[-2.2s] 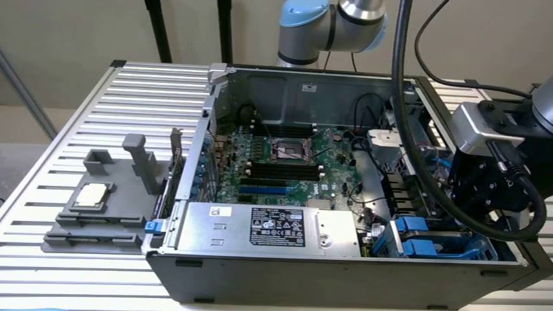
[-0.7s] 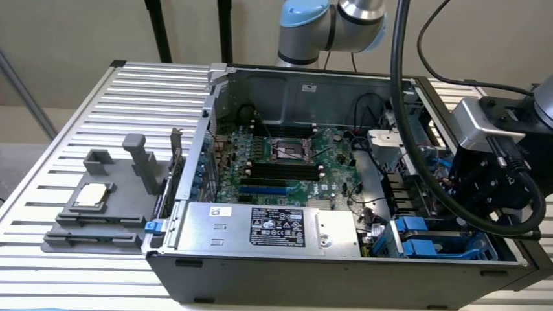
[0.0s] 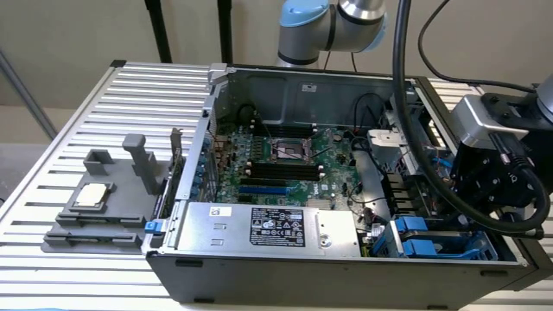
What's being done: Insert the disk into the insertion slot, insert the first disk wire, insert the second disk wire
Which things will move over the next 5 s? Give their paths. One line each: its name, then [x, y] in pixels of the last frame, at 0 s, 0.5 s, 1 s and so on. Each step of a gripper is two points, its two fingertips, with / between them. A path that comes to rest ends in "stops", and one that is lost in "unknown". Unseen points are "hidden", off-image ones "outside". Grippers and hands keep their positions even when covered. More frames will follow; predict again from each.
gripper: [448, 214]/[452, 225] [450, 212]/[454, 223] [456, 213]/[460, 224] [460, 214]/[464, 225] [466, 214]/[471, 225] [467, 214]/[472, 226] [466, 215]/[472, 226] [465, 215]/[471, 227] [464, 215]/[471, 227] [464, 217]/[467, 222] [462, 213]/[465, 218]

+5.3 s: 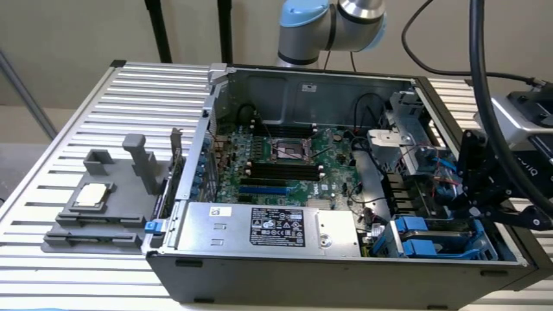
gripper: [458, 211]/[461, 215] [455, 211]/[458, 215] [453, 210]/[456, 215] [450, 210]/[452, 215] [447, 210]/[449, 215] [446, 210]/[448, 214] [446, 210]/[448, 214] [447, 213]/[449, 217] [447, 214]/[448, 219] [448, 216]/[449, 221] [449, 219]/[451, 224]

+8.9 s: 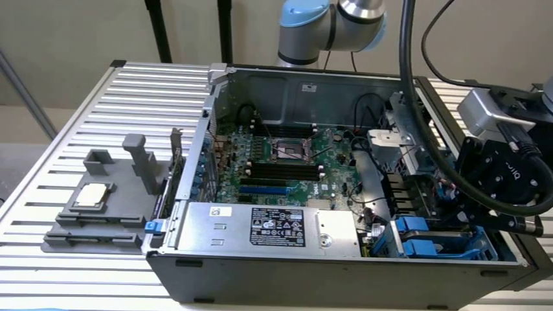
blue disk cable: [448, 186] [448, 185] [448, 184] [448, 183] [445, 182] [440, 181] [436, 181] [434, 181] [434, 181] [434, 181] [440, 180]
gripper: [450, 218]/[451, 223] [448, 219]/[450, 224] [448, 219]/[450, 225] [450, 214]/[454, 224] [449, 209]/[452, 219] [435, 207]/[439, 218] [434, 207]/[437, 218] [434, 207]/[437, 218] [434, 207]/[437, 218] [434, 207]/[437, 218] [437, 204]/[440, 214]

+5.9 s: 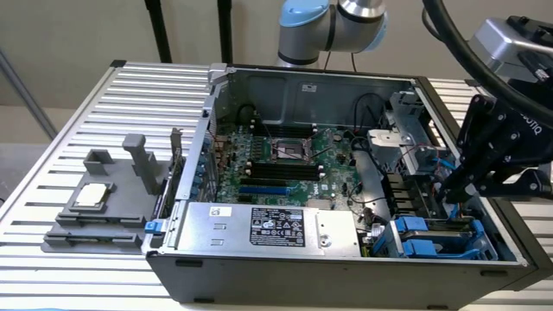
gripper: [452, 188]/[456, 199] [450, 184]/[454, 195] [449, 185]/[453, 195] [447, 189]/[451, 199] [445, 193]/[449, 202] [445, 193]/[448, 201] [444, 195]/[446, 200] [444, 204]/[446, 208] [441, 209]/[443, 214] stops

